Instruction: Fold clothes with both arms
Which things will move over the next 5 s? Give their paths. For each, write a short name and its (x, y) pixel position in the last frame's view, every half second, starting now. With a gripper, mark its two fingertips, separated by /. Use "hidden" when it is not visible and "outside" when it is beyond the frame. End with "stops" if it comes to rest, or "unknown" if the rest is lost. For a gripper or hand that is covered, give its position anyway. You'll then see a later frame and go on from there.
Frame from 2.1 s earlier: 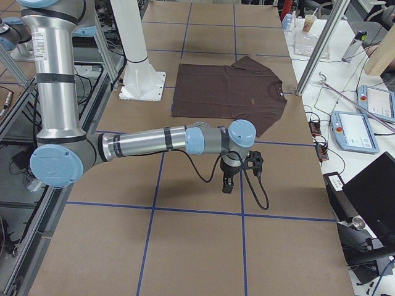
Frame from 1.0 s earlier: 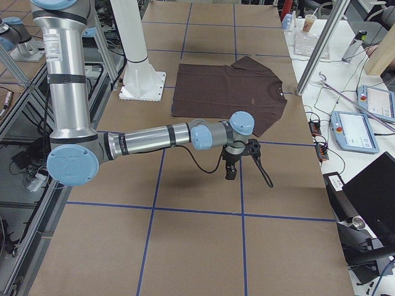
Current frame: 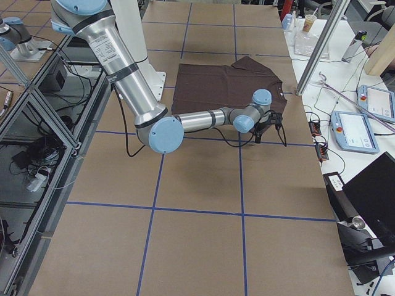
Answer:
robot's left gripper: outside outside outside outside outside outside outside outside (237, 6)/(235, 9) (240, 29)/(241, 31) (246, 48)/(247, 53)
robot's right gripper: (259, 130)/(257, 142) (259, 131)/(257, 141) (258, 132)/(257, 140) (258, 133)/(258, 134) (260, 123)/(260, 123) (258, 108)/(258, 108) (257, 105)/(257, 105) (259, 101)/(258, 104) (249, 89)/(245, 102) (237, 88)/(233, 102) (235, 88)/(230, 102)

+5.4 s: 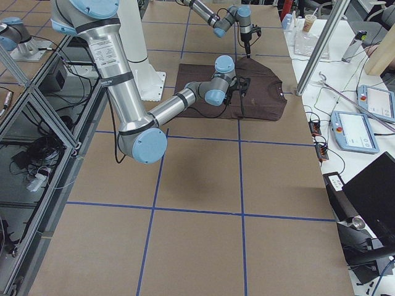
robot's left gripper: (246, 53)/(248, 58) (246, 54)/(247, 59) (246, 57)/(247, 59) (250, 59)/(250, 59) (251, 64)/(251, 64) (249, 69)/(249, 69) (251, 70)/(251, 70) (251, 71)/(251, 71) (241, 63)/(243, 66) (236, 59)/(237, 61) (234, 59)/(236, 62)
robot's right gripper: (235, 89)/(229, 103) (235, 88)/(229, 103) (235, 88)/(229, 102) (235, 88)/(229, 102) (235, 89)/(229, 103) (235, 90)/(229, 104) (234, 90)/(229, 104) (234, 91)/(228, 104) (227, 88)/(220, 101) (202, 92)/(194, 102) (181, 107)/(172, 115)

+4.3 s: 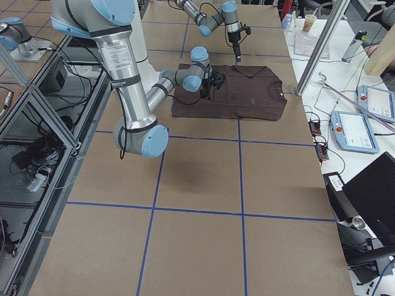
robot's left gripper: (237, 59)/(239, 62) (235, 59)/(236, 62) (234, 60)/(235, 62) (234, 60)/(235, 63) (234, 60)/(235, 63) (233, 60)/(235, 63) (220, 60)/(222, 62) (192, 57)/(195, 59) (182, 58)/(185, 61) (180, 61)/(182, 64) (180, 63)/(182, 66)
robot's right gripper: (215, 88)/(208, 99) (189, 100)/(181, 109) (177, 110)/(168, 118) (174, 112)/(166, 119) (173, 113)/(167, 119) (172, 115)/(172, 115) (173, 109)/(173, 109) stops

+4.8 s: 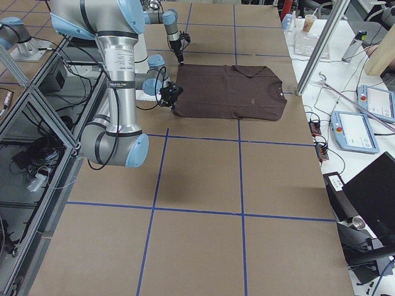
dark brown T-shirt: (228, 92) (228, 92) (228, 91) (223, 90) (217, 88) (225, 89) (233, 90) (240, 90) (241, 90) stops
robot's left gripper: (180, 63)/(182, 66) (180, 64)/(182, 66) (181, 64)/(181, 64) (177, 57)/(177, 57) (173, 52)/(173, 52) (187, 51)/(187, 51) (216, 54)/(216, 54) (239, 53)/(239, 53) (247, 57)/(247, 58) (249, 61)/(250, 61) (250, 61)/(250, 61)
robot's right gripper: (173, 109)/(173, 109) (173, 109)/(173, 109) (173, 109)/(173, 109) (169, 106)/(169, 106) (163, 100)/(163, 100) (182, 94)/(182, 94) (215, 95)/(215, 95) (245, 99)/(245, 99) (262, 103)/(262, 103) (263, 109)/(263, 109) (263, 109)/(263, 109)

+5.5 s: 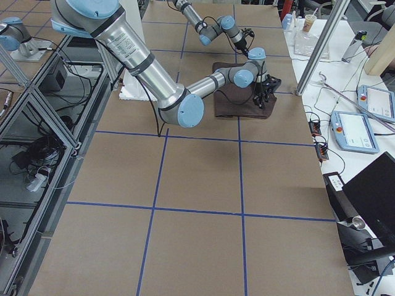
dark brown T-shirt: (243, 90) (243, 90) (243, 90) (243, 90) (243, 90) (243, 90) (243, 90) (225, 96) (207, 101) (197, 104) (197, 104)
robot's left gripper: (249, 60)/(251, 61) (249, 61)/(251, 62) (250, 60)/(251, 61) (251, 59)/(252, 60) (251, 59)/(252, 60) (251, 59)/(252, 60) (251, 58)/(252, 59) (251, 57)/(252, 58) (236, 53)/(237, 52) (223, 50)/(224, 50) (210, 58)/(212, 59)
robot's right gripper: (265, 103)/(261, 108) (253, 103)/(247, 110) (233, 106)/(226, 113) (223, 108)/(216, 114) (222, 110)/(214, 117) (220, 113)/(216, 117) (217, 113)/(217, 113) (197, 106)/(197, 106) (160, 98)/(160, 98) (161, 98)/(155, 102) (195, 84)/(183, 93)

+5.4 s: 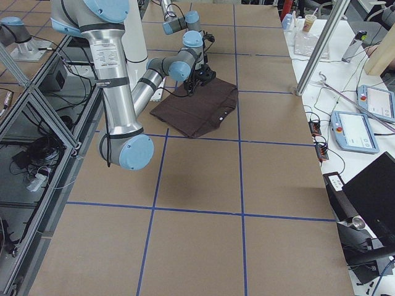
dark brown T-shirt: (197, 104) (197, 104) (197, 104) (197, 104) (197, 104) (199, 103) (206, 97) (214, 91) (230, 86) stops
robot's left gripper: (203, 66)/(205, 69) (198, 68)/(201, 71) (195, 70)/(198, 73) (196, 71)/(198, 73) (198, 70)/(200, 72) (200, 71)/(201, 72) (207, 67)/(207, 68) (237, 58)/(237, 58) (260, 61)/(260, 62) (258, 58)/(261, 60) (243, 50)/(248, 50)
robot's right gripper: (204, 83)/(192, 92) (206, 84)/(194, 93) (206, 85)/(194, 94) (206, 86)/(194, 95) (206, 86)/(194, 95) (207, 88)/(194, 97) (207, 89)/(195, 97) (207, 87)/(195, 96) (210, 86)/(198, 95) (212, 80)/(201, 90) (204, 87)/(194, 96)

